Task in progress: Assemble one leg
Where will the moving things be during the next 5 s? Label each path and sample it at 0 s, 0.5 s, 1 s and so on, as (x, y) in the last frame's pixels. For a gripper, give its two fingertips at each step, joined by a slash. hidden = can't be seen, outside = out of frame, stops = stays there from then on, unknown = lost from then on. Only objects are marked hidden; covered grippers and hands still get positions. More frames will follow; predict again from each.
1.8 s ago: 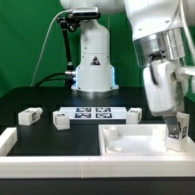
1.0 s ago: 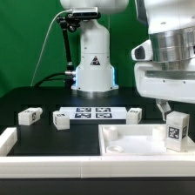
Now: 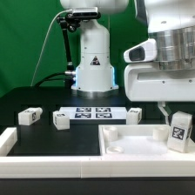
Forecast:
white table leg with markers: (180, 133) (179, 133) (178, 133) (179, 133) (179, 133) (176, 133) stops
gripper: (174, 124)/outside (175, 124)/(193, 124) (175, 124)/(188, 127) (180, 125)/(184, 129) (187, 125)/(184, 129) (189, 123)/(182, 132) (178, 121)/(189, 128) (168, 123)/outside (162, 125)/outside (169, 125)/(185, 126) (168, 125)/(183, 126)

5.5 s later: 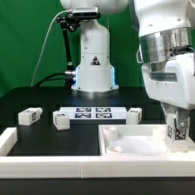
gripper: (173, 125)/(181, 128) (182, 125)/(179, 129) (184, 125)/(178, 130) (180, 123)/(180, 131) (175, 123)/outside (169, 123)/outside (160, 126)/outside (167, 126)/(184, 126) (166, 126)/(183, 127) (169, 125)/(180, 128) (174, 125)/(177, 129)

